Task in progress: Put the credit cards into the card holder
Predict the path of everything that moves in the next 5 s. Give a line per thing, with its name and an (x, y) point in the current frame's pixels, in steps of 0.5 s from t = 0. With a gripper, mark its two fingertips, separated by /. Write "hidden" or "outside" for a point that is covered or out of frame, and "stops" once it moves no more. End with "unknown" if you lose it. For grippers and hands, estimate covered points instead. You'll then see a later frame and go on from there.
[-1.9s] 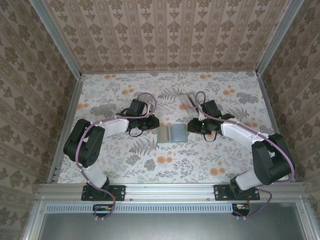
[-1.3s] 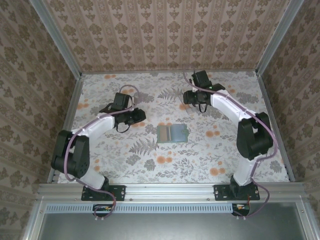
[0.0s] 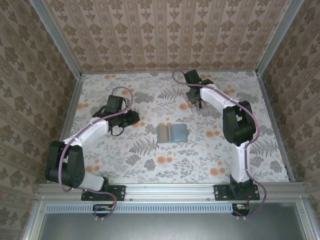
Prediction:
robot's left gripper: (134, 120)/(138, 119) (135, 120)/(138, 119) (136, 119)/(139, 118) (141, 120)/(144, 119) (154, 131)/(157, 130) (157, 133)/(159, 133) (157, 134)/(159, 134) stops
robot's right gripper: (195, 98)/(202, 95) (197, 97)/(201, 95) (198, 96)/(198, 96) (195, 93)/(196, 93) (180, 127)/(181, 127) (179, 130)/(179, 130) (180, 131)/(180, 131) (179, 130)/(179, 130) (177, 131)/(177, 132) (179, 132)/(179, 133) (173, 132)/(174, 132)

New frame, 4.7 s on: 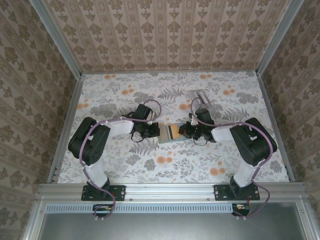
orange credit card: (174, 132) (169, 132) (166, 134) (166, 135) stops
robot's left gripper: (159, 135)/(159, 135) (159, 134)/(159, 134) (158, 135)/(159, 134) (160, 134)/(161, 133) (159, 137)/(161, 136) (158, 139)/(159, 138) (157, 139)/(159, 138) (148, 136)/(150, 136) (146, 136)/(150, 135) (143, 134)/(148, 133) (139, 136)/(147, 135)
robot's right gripper: (178, 132)/(178, 132) (173, 133)/(173, 133) (168, 134)/(170, 135) (177, 135)/(183, 136) (183, 134)/(189, 134) (180, 135)/(186, 136) (178, 134)/(182, 135) (164, 139)/(168, 139) (180, 107)/(187, 108) (192, 96)/(203, 94) (198, 98)/(209, 95)

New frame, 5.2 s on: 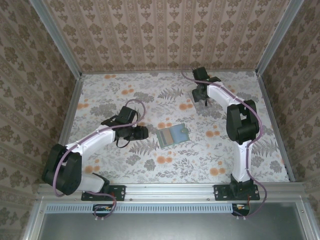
teal credit card: hidden (202, 98) hidden hidden hidden hidden (180, 125) (177, 131) (175, 133) (174, 133) (173, 134)
clear plastic card stand: (199, 100) (201, 99) (203, 99) (206, 98) stops
robot's left gripper: (138, 136)/(146, 135) (137, 135)/(145, 134) (137, 136)/(145, 135) (138, 135)/(146, 135) (139, 133)/(147, 133) (141, 134)/(149, 133) (149, 134)/(155, 134) (154, 138)/(160, 138) (155, 138)/(160, 138) (156, 138)/(157, 138) (156, 137)/(156, 137)
robot's right gripper: (199, 97)/(210, 94) (202, 96)/(212, 92) (204, 96)/(211, 93) (206, 95)/(209, 93) (206, 95)/(206, 95) (203, 88)/(203, 88) (187, 112)/(187, 112) (181, 128)/(181, 128) (180, 130)/(180, 130) (179, 131)/(179, 131) (178, 132)/(178, 132)

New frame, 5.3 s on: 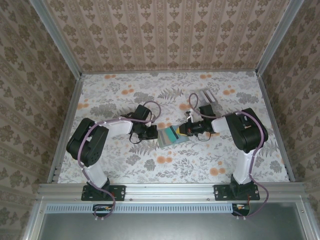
green card holder: (173, 136) (172, 135) (173, 135) (175, 136) (176, 136) (176, 136) (176, 136) (177, 136) stops
robot's left gripper: (156, 137)/(156, 137) (156, 137)/(156, 137) (156, 137)/(156, 137) (156, 137)/(156, 137) (156, 137)/(156, 137) (159, 137)/(159, 137) (160, 137)/(161, 137) (159, 138)/(160, 137) (158, 138)/(162, 137) (158, 139)/(161, 139) (159, 140)/(163, 140)
robot's right gripper: (176, 132)/(176, 132) (173, 132)/(173, 132) (174, 132)/(174, 132) (176, 134)/(176, 134) (180, 134)/(181, 134) (180, 136)/(181, 136) (173, 136)/(174, 136) (174, 135)/(178, 137) (185, 131)/(194, 132) (184, 136)/(194, 133) (188, 132)/(195, 130)

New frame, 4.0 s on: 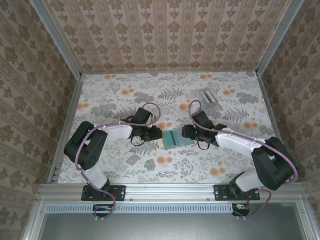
green card holder: (178, 137) (179, 137) (179, 137) (180, 136) (179, 136) (177, 137) (177, 137) (177, 137) (176, 137) (172, 138) (168, 138)
robot's left gripper: (158, 137)/(161, 137) (158, 139)/(161, 138) (159, 140)/(162, 139) (160, 140)/(164, 139) (162, 140)/(167, 138) (159, 136)/(163, 134) (160, 132)/(164, 130) (157, 139)/(163, 138) (160, 142)/(165, 140) (157, 140)/(163, 137) (160, 132)/(166, 130)
robot's right gripper: (184, 132)/(193, 134) (183, 136)/(194, 134) (188, 133)/(195, 131) (190, 128)/(194, 127) (189, 127)/(189, 127) (179, 136)/(180, 136) (176, 135)/(177, 135) (182, 127)/(193, 126) (184, 131)/(191, 130) (182, 134)/(186, 134) (172, 133)/(176, 134)

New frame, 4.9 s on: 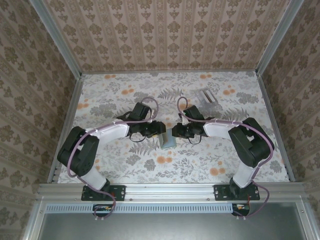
robot's right gripper: (173, 134)/(176, 134) (173, 133)/(180, 134) (182, 132)/(185, 132) (180, 132)/(181, 132) (176, 133)/(179, 133) (172, 134)/(178, 134) (171, 133)/(178, 133) (170, 134)/(177, 133) (174, 134)/(177, 134) (175, 133)/(176, 133) (173, 132)/(173, 132)

